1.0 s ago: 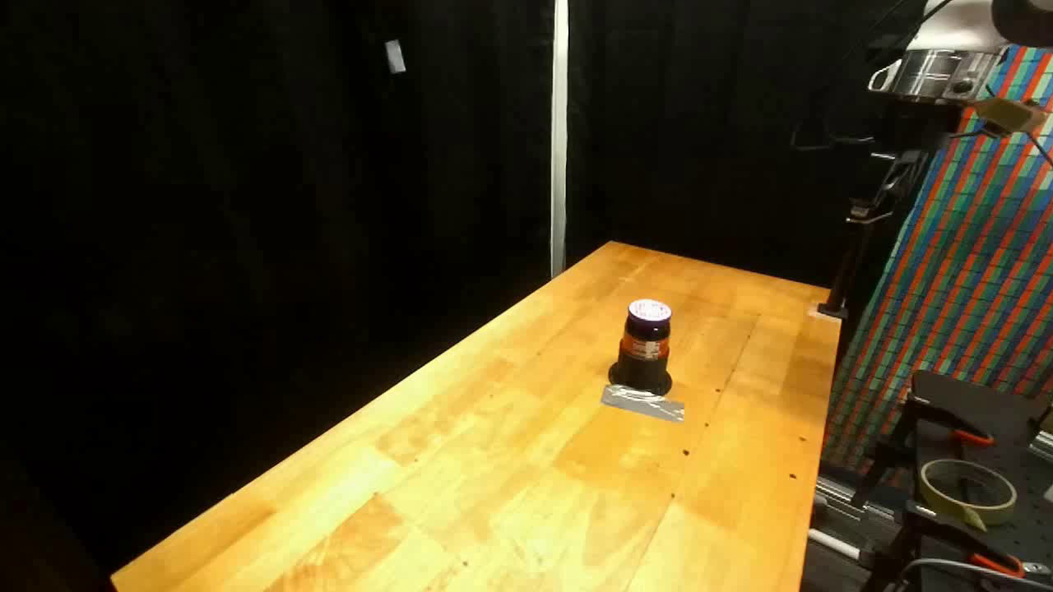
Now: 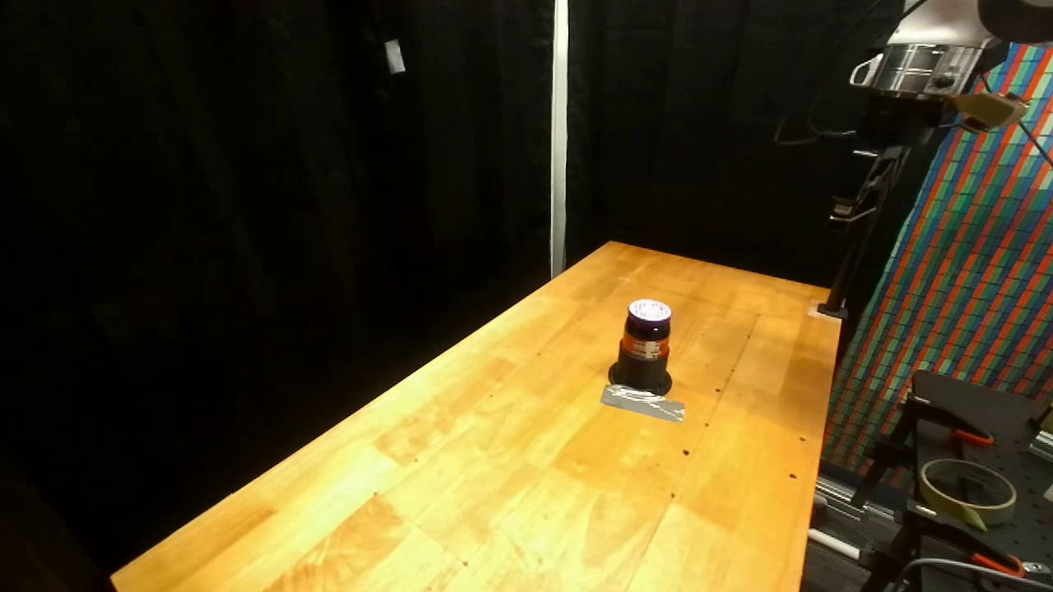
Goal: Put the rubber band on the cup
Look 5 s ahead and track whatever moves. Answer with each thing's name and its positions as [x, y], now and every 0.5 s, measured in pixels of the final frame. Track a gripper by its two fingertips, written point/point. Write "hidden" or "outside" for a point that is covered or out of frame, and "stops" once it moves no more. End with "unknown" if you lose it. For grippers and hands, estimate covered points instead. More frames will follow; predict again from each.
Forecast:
thin rubber band: [854, 214] [743, 230] [650, 269] [630, 295] [636, 308] [646, 310] [654, 314] [660, 319] [666, 324] [679, 327] [686, 328]
gripper: [859, 220]/[837, 231] [753, 229]/[727, 246] [664, 268]/[634, 285] [646, 294]/[616, 313] [655, 306]/[625, 325] [665, 312]/[634, 331] [674, 315]/[644, 333] [679, 322]/[649, 339] [681, 323]/[651, 340] [697, 326]/[668, 344] [695, 333]/[675, 344]

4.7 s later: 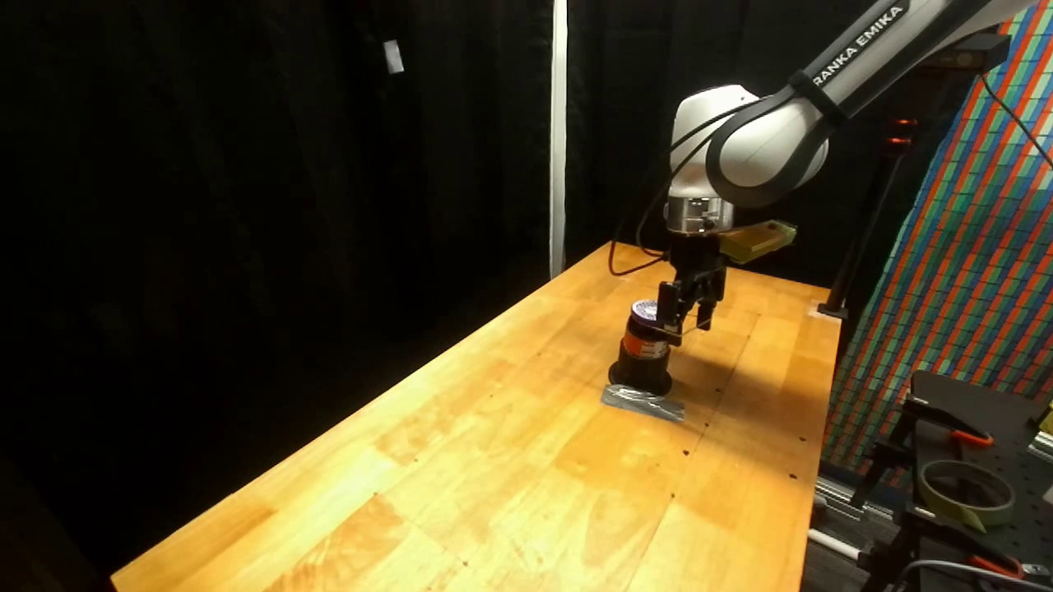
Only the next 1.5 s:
gripper: [704, 328]/[677, 344] [689, 339]/[678, 345] [679, 328]/[676, 329] [675, 327]/[673, 328]

